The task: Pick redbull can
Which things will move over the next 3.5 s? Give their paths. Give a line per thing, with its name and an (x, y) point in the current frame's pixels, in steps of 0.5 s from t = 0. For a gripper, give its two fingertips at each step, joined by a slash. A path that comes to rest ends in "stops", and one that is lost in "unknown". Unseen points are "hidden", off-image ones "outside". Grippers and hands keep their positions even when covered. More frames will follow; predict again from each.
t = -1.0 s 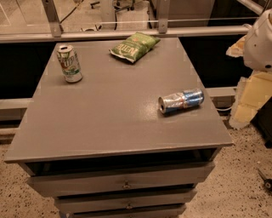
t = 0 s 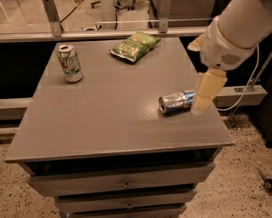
blue and silver Red Bull can: (181, 101) (181, 101) (181, 101) (182, 100) (183, 99) (176, 91) (169, 82) (164, 77)
robot gripper: (196, 113)/(189, 48) (176, 120)/(168, 59) (168, 126)/(161, 71) (165, 123)/(163, 82) (164, 113)/(163, 93) (158, 99)/(156, 80) (152, 85)/(149, 68) (147, 76)/(145, 60)

